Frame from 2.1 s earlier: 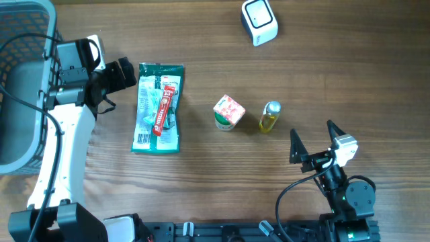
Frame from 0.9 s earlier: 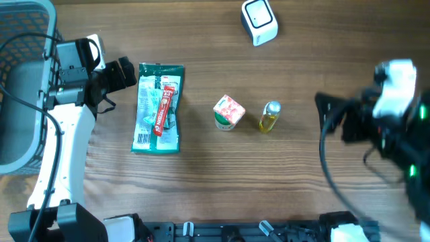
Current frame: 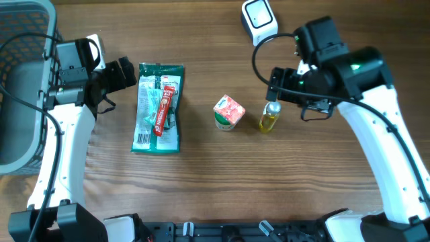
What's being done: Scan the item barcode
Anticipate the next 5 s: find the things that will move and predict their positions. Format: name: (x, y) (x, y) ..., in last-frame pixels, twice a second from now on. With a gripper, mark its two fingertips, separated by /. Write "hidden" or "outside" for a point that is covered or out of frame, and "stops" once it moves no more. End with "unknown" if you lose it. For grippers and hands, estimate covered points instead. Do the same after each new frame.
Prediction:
yellow bottle with silver cap: (270, 117) (270, 117) (270, 117) (270, 117) (270, 117) (270, 117) (269, 116) (269, 114) (269, 114) (271, 102) (257, 103)
robot's right gripper: (269, 92)/(305, 100) (259, 100)/(294, 106) (257, 106)/(290, 113) (259, 110)/(286, 115) (260, 111)/(284, 116) (261, 114)/(282, 118) (264, 114)/(277, 116) (262, 112)/(275, 112) (261, 112)/(277, 112) (274, 102)/(284, 102) (260, 100)/(264, 99)

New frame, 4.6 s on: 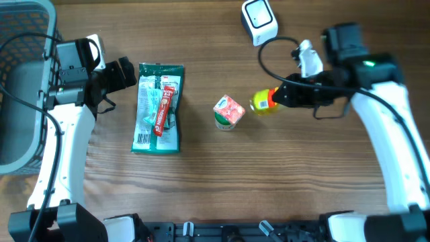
yellow bottle with silver cap: (271, 99) (253, 103) (250, 105) (253, 106) (281, 101) (299, 91) (284, 3) (270, 2) (267, 2) (266, 5) hidden
robot's right gripper: (273, 97)/(281, 98) (260, 101)/(264, 100) (260, 102)/(264, 102) (260, 102)/(264, 102) (291, 100)/(301, 101) (299, 88)/(310, 89) (276, 11)/(289, 8) (257, 5)/outside (255, 6)/(262, 0) (257, 8)/(264, 2) (324, 35)/(337, 34)

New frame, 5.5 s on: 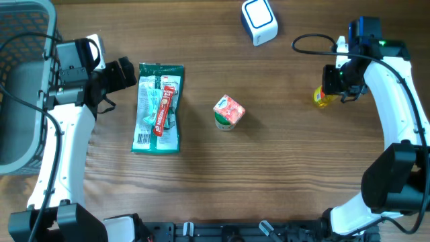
yellow bottle with silver cap: (329, 91) (327, 102) (329, 108) stops
small pink tissue pack: (229, 110) (229, 110) (229, 110) (229, 110) hidden hidden hidden hidden (240, 99) (246, 112) (252, 116)
robot's right gripper: (324, 90)/(335, 90) (319, 97)/(342, 98) (323, 84)/(346, 86) (242, 84)/(260, 78) (211, 116)/(223, 108) (218, 113)/(229, 105) (225, 115)/(228, 112) (227, 112)/(228, 111) (259, 97)/(259, 97) (246, 113)/(246, 113) (251, 115)/(252, 116)

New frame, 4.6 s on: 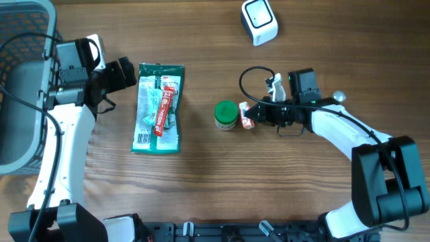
small pink tissue pack: (247, 115) (253, 116) (258, 114) (261, 115) (261, 115) (263, 116) stops
robot's right gripper: (247, 115)/(247, 115) (252, 115)/(252, 115) (258, 113)/(258, 114) (260, 113)/(264, 115) (259, 113)/(266, 116) (262, 114)/(270, 117) (268, 112)/(279, 116) (263, 93)/(278, 93) (245, 96)/(278, 92) (254, 110)/(279, 111) (258, 122)/(269, 122)

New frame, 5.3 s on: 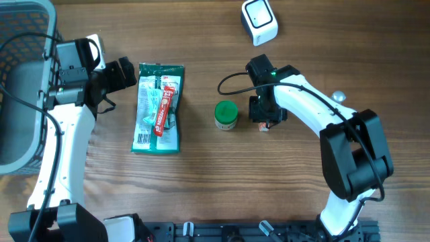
robot's right gripper: (259, 119)/(267, 120) (259, 113)/(279, 115) (249, 80)/(280, 84) (213, 98)/(247, 100) (210, 111)/(239, 115) (214, 111)/(235, 114) (214, 116)/(234, 109) (215, 117)/(239, 114) (214, 118)/(239, 108) (211, 117)/(241, 110) (212, 118)/(237, 113)

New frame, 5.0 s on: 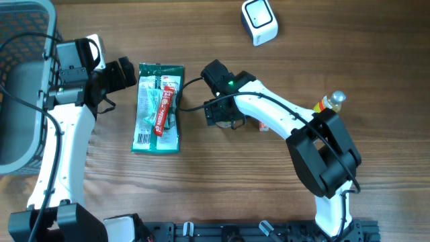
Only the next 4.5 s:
jar with green lid: (224, 114) (224, 114) (225, 114) (225, 117) (224, 125) (223, 133) (223, 136) (224, 124) (235, 81) hidden
robot's right gripper: (212, 118)/(237, 113) (210, 119)/(240, 113) (215, 118)/(235, 114) (220, 118)/(241, 116) (218, 128)/(238, 136) (210, 132)/(229, 146) (208, 131)/(226, 146) (209, 125)/(227, 137) (225, 95)/(246, 98) (243, 23)/(267, 20)

